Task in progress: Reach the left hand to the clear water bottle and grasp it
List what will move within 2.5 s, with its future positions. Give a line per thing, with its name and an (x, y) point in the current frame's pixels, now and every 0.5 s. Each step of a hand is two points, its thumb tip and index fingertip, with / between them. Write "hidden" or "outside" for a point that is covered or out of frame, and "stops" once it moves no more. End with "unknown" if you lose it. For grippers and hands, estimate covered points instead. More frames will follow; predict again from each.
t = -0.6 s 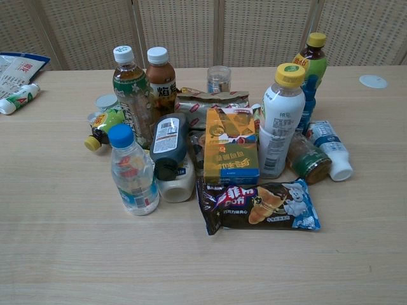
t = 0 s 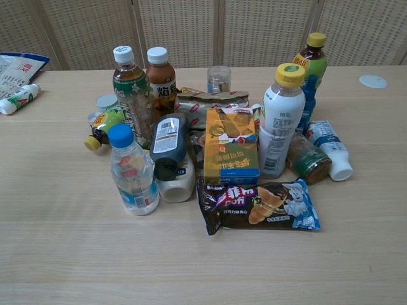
clear water bottle with blue cap: (134, 172) (134, 172) (134, 172) (134, 172) (132, 173) (125, 180)
five-fingered robot hand: outside (43, 166)/(64, 82) (92, 182)/(111, 98) (126, 192)/(141, 112) (136, 199)/(143, 129) (137, 194)/(139, 155)

